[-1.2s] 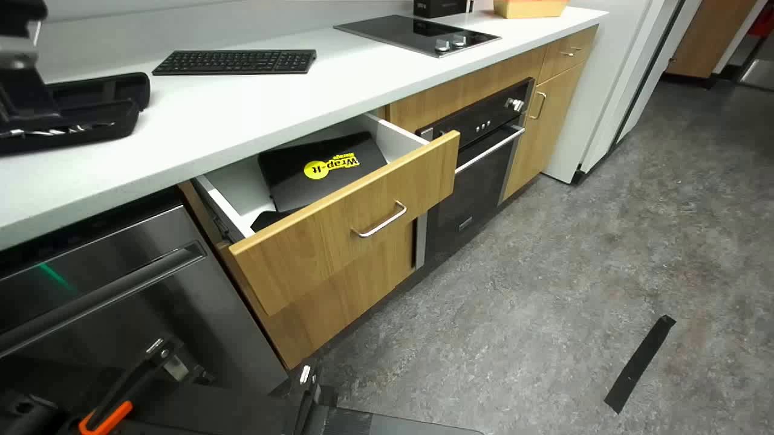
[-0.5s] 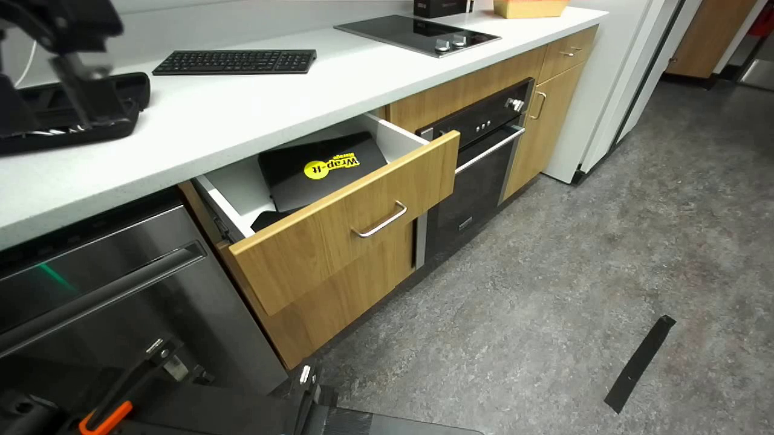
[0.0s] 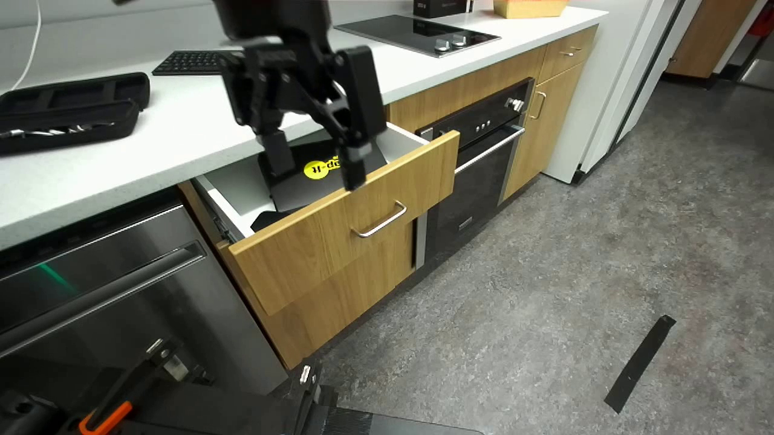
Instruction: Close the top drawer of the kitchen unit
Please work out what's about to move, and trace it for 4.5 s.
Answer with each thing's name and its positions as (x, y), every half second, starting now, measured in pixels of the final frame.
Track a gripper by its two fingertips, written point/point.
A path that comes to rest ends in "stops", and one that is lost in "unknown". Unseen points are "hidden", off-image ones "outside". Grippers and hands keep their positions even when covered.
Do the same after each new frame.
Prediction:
wooden drawer with metal handle: (331, 202) (331, 202) (331, 202) (331, 202) (331, 202) (307, 186) (290, 174) (287, 172) stops
black two-finger robot gripper: (283, 173)/(356, 186) (327, 205)/(393, 228) (348, 205)/(408, 232) (390, 209)/(434, 237) (416, 214)/(445, 240) (387, 187)/(412, 214) (361, 165)/(384, 192) (361, 161)/(384, 187) (361, 151)/(386, 176) (362, 145)/(387, 170)

